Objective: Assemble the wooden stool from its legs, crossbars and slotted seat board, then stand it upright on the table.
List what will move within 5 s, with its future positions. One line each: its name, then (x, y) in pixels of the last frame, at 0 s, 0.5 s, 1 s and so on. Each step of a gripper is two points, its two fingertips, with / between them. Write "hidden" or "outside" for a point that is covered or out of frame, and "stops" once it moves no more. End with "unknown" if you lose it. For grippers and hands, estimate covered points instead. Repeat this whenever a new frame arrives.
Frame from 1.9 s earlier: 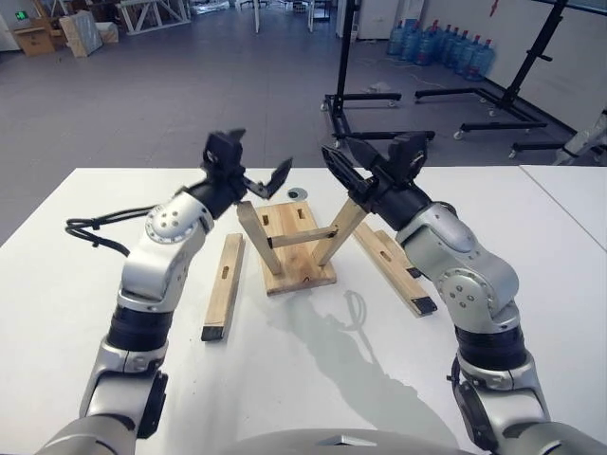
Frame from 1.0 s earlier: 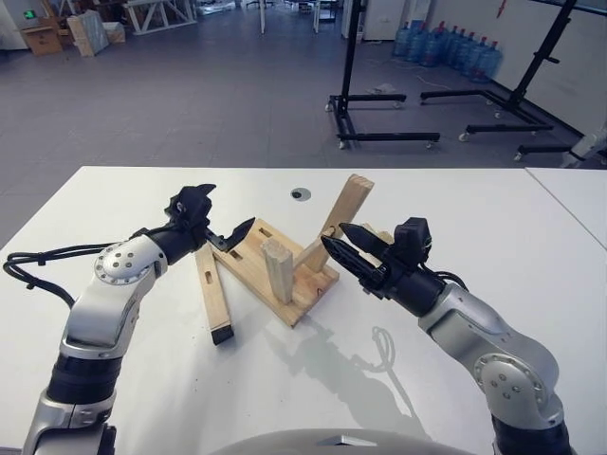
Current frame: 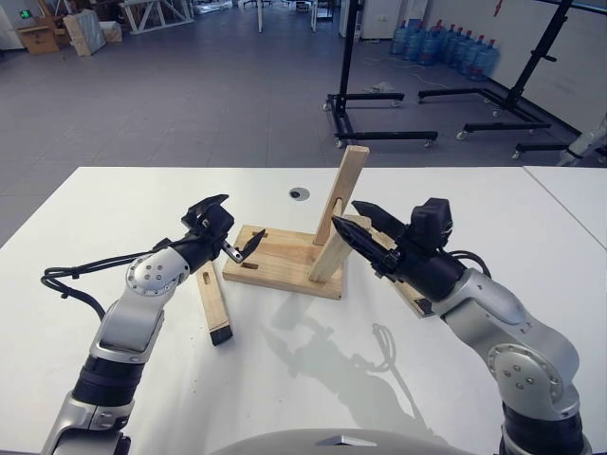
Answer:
wooden stool seat with two legs: (303, 244) (344, 232) (348, 231) (344, 233) (322, 249) (314, 258) (316, 257) (329, 257) stops
short wooden crossbar: (401, 254) (407, 254) (410, 254) (411, 253) (412, 253) (412, 253) (412, 253) (412, 253) (412, 253) (412, 253) (428, 231)
left gripper: (229, 195)/(266, 228) (234, 195)/(271, 228) (235, 195)/(272, 228) (235, 195)/(272, 228) (242, 195)/(278, 228) (241, 193)/(276, 227) (237, 228)/(260, 266) (242, 229)/(266, 267) (238, 223)/(265, 260) (244, 227)/(270, 264) (251, 214)/(278, 247)
right gripper: (332, 216)/(351, 201) (375, 204)/(399, 197) (383, 207)/(408, 201) (382, 214)/(407, 208) (366, 221)/(382, 210) (402, 160)/(415, 159) (435, 214)/(463, 220) (404, 267)/(433, 266) (414, 258)/(444, 258) (414, 252)/(439, 254) (424, 232)/(446, 235)

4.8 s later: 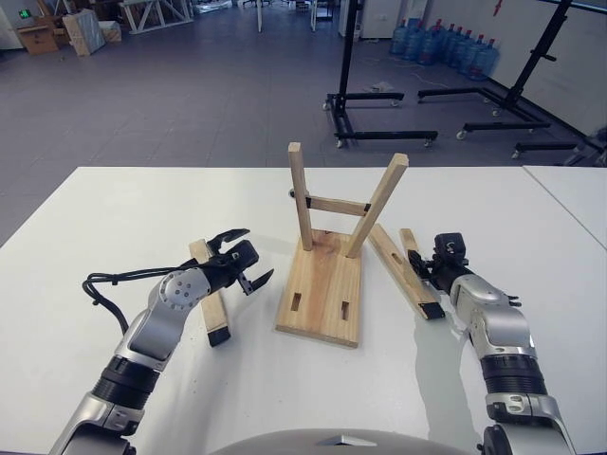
slotted wooden leg: (210, 292) (210, 292) (210, 292) (210, 292) (210, 292) (210, 292) (210, 292) (211, 291) (221, 289) (230, 287) (232, 282)
short wooden crossbar: (412, 253) (452, 198) (493, 143) (456, 136) (368, 160) (286, 171) (214, 164) (162, 175) (191, 239) (211, 232) (215, 247)
left gripper: (250, 230)/(274, 268) (252, 189)/(283, 215) (253, 147)/(291, 161) (266, 131)/(300, 137) (287, 132)/(309, 132) (271, 133)/(286, 131) (200, 137)/(216, 136) (148, 158)/(164, 156) (173, 224)/(185, 220) (196, 213)/(207, 210) (202, 229)/(213, 227)
right gripper: (410, 250)/(432, 253) (445, 205)/(469, 208) (481, 160)/(506, 162) (447, 158)/(471, 155) (368, 184)/(387, 173) (325, 202)/(342, 187) (334, 209)/(355, 194) (344, 214)/(368, 199) (350, 212)/(373, 198) (349, 216)/(372, 203) (353, 215)/(377, 202)

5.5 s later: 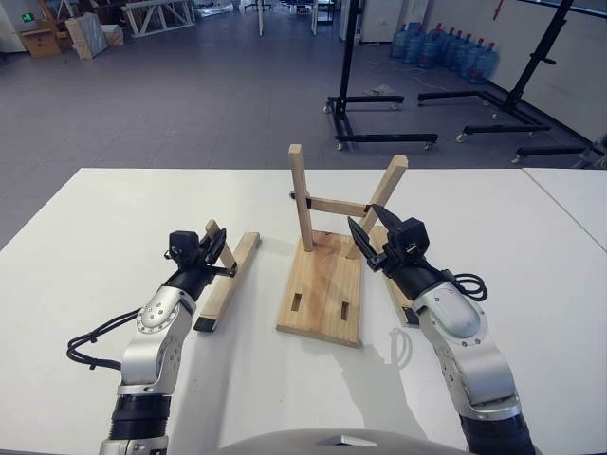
slotted wooden leg: (228, 281) (224, 283) (223, 282) (223, 282) (223, 282) (223, 282) (223, 282) (226, 282) (237, 264) (235, 131) (331, 136)
short wooden crossbar: (222, 246) (215, 252) (220, 251) (221, 251) (219, 251) (215, 250) (216, 250) (219, 250) (233, 234) (207, 104) (302, 122)
left gripper: (213, 231)/(225, 228) (209, 243)/(221, 239) (173, 129)/(195, 131) (219, 173)/(236, 174) (197, 179)/(213, 181) (193, 229)/(213, 238) (201, 278)/(231, 286) (207, 296)/(233, 302) (213, 277)/(237, 286) (209, 161)/(237, 172) (286, 164)/(310, 183)
right gripper: (348, 217)/(371, 204) (345, 217)/(369, 204) (342, 216)/(366, 203) (333, 217)/(356, 204) (342, 221)/(364, 212) (358, 231)/(378, 226) (355, 231)/(375, 226) (351, 224)/(372, 220) (359, 224)/(381, 220) (375, 181)/(396, 181) (392, 125)/(409, 127)

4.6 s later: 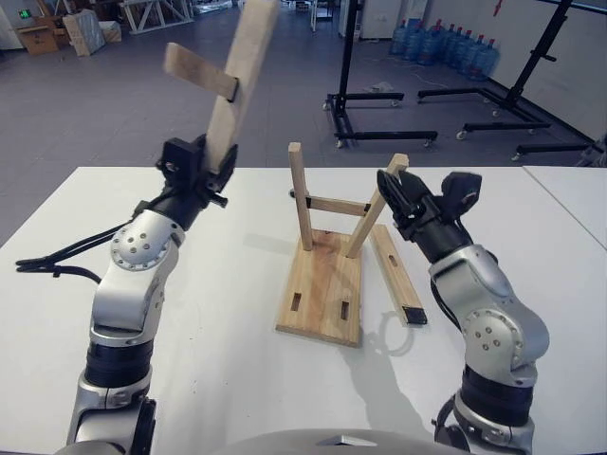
wooden stool seat with two legs: (333, 257) (333, 257) (333, 257) (333, 257) (333, 257) (332, 256) (332, 256) (339, 253) (352, 246) (350, 242) (346, 239)
slotted wooden leg: (234, 99) (355, 145) (368, 159) (393, 172) (398, 286) (407, 275) (416, 268) (424, 264) (429, 249) (419, 243) (414, 245)
slotted wooden leg: (396, 275) (396, 275) (396, 275) (396, 275) (396, 275) (396, 275) (396, 275) (398, 275) (403, 273) (408, 270) (410, 269)
short wooden crossbar: (200, 72) (327, 135) (338, 153) (363, 143) (369, 266) (375, 259) (380, 255) (383, 257) (380, 254) (372, 252) (363, 249)
left gripper: (208, 134)/(237, 144) (305, 172)/(328, 192) (316, 186)/(337, 209) (281, 174)/(308, 201) (153, 131)/(191, 136) (166, 143)/(202, 149) (178, 155)/(213, 161) (186, 165)/(220, 171) (194, 171)/(228, 178) (201, 173)/(234, 181) (207, 173)/(239, 181)
right gripper: (378, 170)/(399, 171) (396, 114)/(412, 117) (390, 117)/(404, 121) (420, 143)/(431, 148) (416, 257)/(426, 263) (424, 247)/(434, 253) (432, 241)/(442, 247) (435, 239)/(448, 243) (431, 226)/(448, 229) (417, 223)/(437, 225) (425, 145)/(452, 146)

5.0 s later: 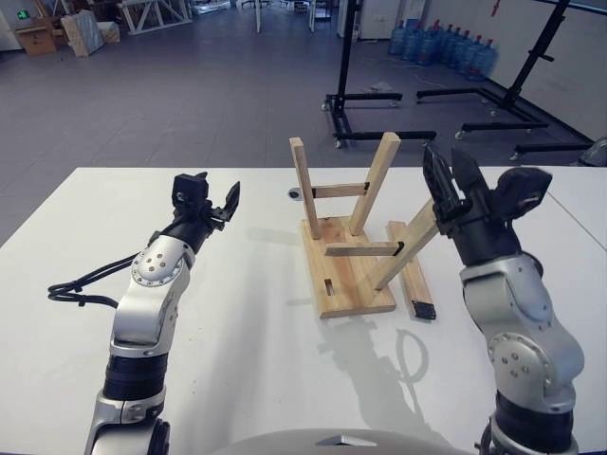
slotted wooden leg: (410, 269) (410, 269) (410, 269) (410, 269) (413, 265) (418, 219) (401, 72) (346, 108) (292, 144) (283, 169) (255, 159)
left gripper: (207, 173)/(239, 181) (213, 173)/(245, 181) (217, 174)/(249, 183) (219, 177)/(251, 185) (220, 178)/(253, 186) (228, 161)/(256, 166) (256, 94)/(269, 90) (257, 92)/(272, 87) (258, 89)/(275, 84) (250, 98)/(264, 94) (219, 102)/(231, 98)
right gripper: (425, 145)/(452, 146) (409, 136)/(426, 139) (401, 175)/(419, 178) (399, 248)/(426, 249) (404, 287)/(433, 288) (413, 244)/(440, 242) (393, 118)/(437, 105) (354, 162)/(390, 145) (315, 206)/(344, 185) (310, 220)/(337, 195) (313, 216)/(340, 188)

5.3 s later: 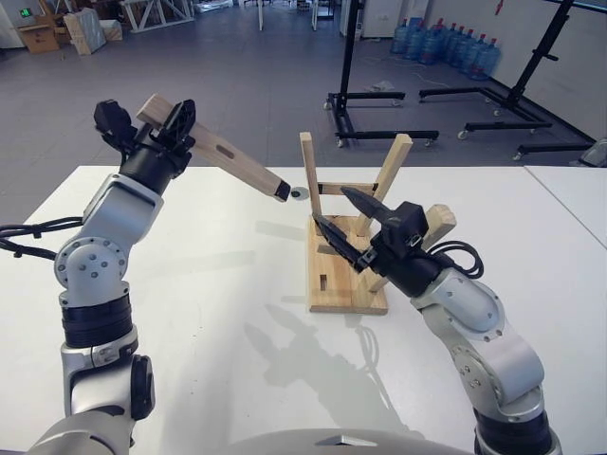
wooden stool seat with two legs: (348, 237) (340, 237) (332, 236) (329, 236) (329, 236) (327, 237) (324, 238) (321, 238) (319, 240) (319, 239) (322, 235)
slotted wooden leg: (411, 247) (389, 249) (368, 251) (359, 252) (358, 253) (354, 256) (348, 257) (342, 259) (337, 260) (339, 256) (344, 248)
slotted wooden leg: (214, 148) (223, 163) (232, 178) (231, 185) (239, 195) (248, 208) (251, 215) (254, 221) (256, 227) (260, 224) (266, 217)
short wooden crossbar: (356, 250) (337, 247) (319, 245) (311, 244) (310, 244) (307, 246) (301, 246) (296, 247) (291, 248) (294, 244) (301, 237)
left gripper: (179, 104)/(192, 100) (199, 119)/(212, 116) (219, 134)/(233, 132) (222, 143)/(236, 141) (230, 152)/(243, 151) (239, 165)/(253, 164) (244, 173)/(258, 172) (249, 180)/(263, 179) (253, 187)/(267, 187) (254, 192)/(273, 194) (253, 193)/(279, 197)
right gripper: (312, 214)/(340, 188) (352, 191)/(377, 174) (393, 167)/(413, 160) (381, 197)/(397, 176) (347, 249)/(363, 220) (343, 245)/(356, 225) (336, 247)/(350, 227) (329, 249)/(343, 228) (323, 251)/(338, 230) (324, 238)/(341, 221) (330, 218)/(349, 205)

